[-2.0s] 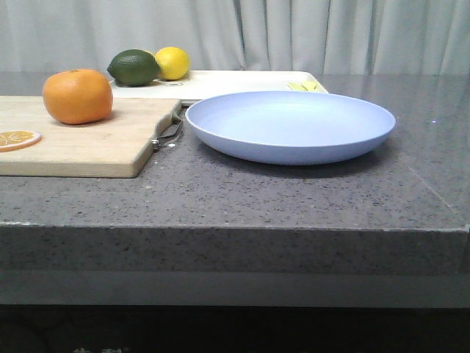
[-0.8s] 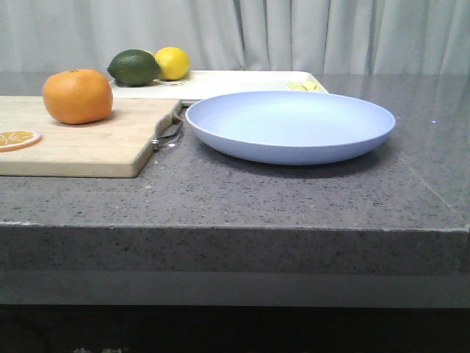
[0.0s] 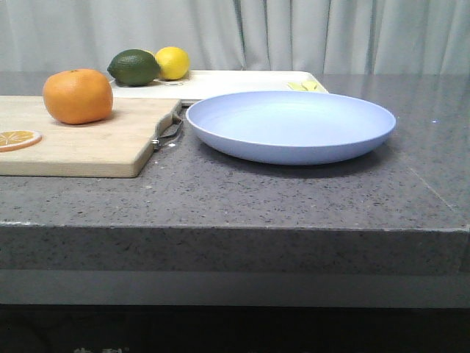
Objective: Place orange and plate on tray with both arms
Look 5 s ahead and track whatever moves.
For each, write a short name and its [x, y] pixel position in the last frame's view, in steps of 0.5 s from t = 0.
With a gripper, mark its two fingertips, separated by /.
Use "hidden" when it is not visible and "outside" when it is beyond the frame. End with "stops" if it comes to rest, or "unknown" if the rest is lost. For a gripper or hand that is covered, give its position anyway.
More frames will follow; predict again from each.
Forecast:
orange: [78, 96] [78, 96] [78, 96] [78, 96] [78, 96] [78, 96] [79, 96] [79, 96] [125, 66] [235, 82] [285, 107]
robot's left gripper: outside outside outside outside [26, 63]/[83, 60] [128, 108]/[175, 110] [128, 137]/[174, 141] [131, 159]/[175, 164] [150, 125]/[191, 129] [316, 131]/[364, 138] [337, 158]/[390, 169]

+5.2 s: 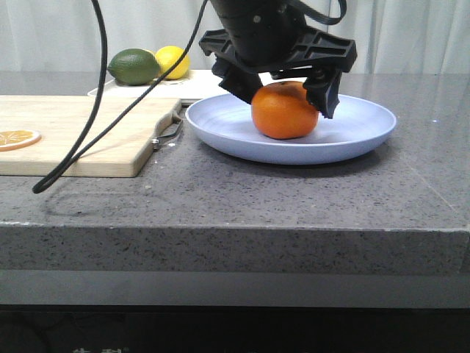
orange: [285, 110] [285, 110] [285, 110] [285, 110] [285, 110] [285, 110] [285, 110] [285, 110] [285, 110] [279, 108] [246, 95]
light blue plate: [291, 127] [291, 127] [291, 127] [291, 127] [291, 127] [291, 127] [291, 127] [291, 127] [291, 127] [286, 125] [263, 110]
robot's left gripper: [334, 155]/[395, 167] [337, 111]/[379, 118] [316, 124]/[316, 124] [245, 103]/[245, 103] outside outside outside stops
robot's right gripper: outside outside outside outside outside outside outside [372, 76]/[431, 86] [358, 115]/[398, 123] [368, 119]/[377, 121] [344, 74]/[348, 75]

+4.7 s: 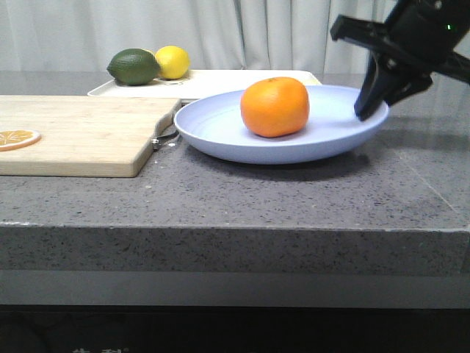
orange: [275, 107] [226, 87] [178, 67] [181, 69] [186, 70] stops
light blue plate: [282, 124] [250, 100] [219, 75] [220, 77] [223, 80] stops
robot's right gripper: [364, 111]/[372, 113] [318, 64]/[322, 66] [283, 68]/[286, 70] [283, 77]/[286, 79] [282, 76]/[287, 80] [297, 39]/[317, 50] outside outside outside stops

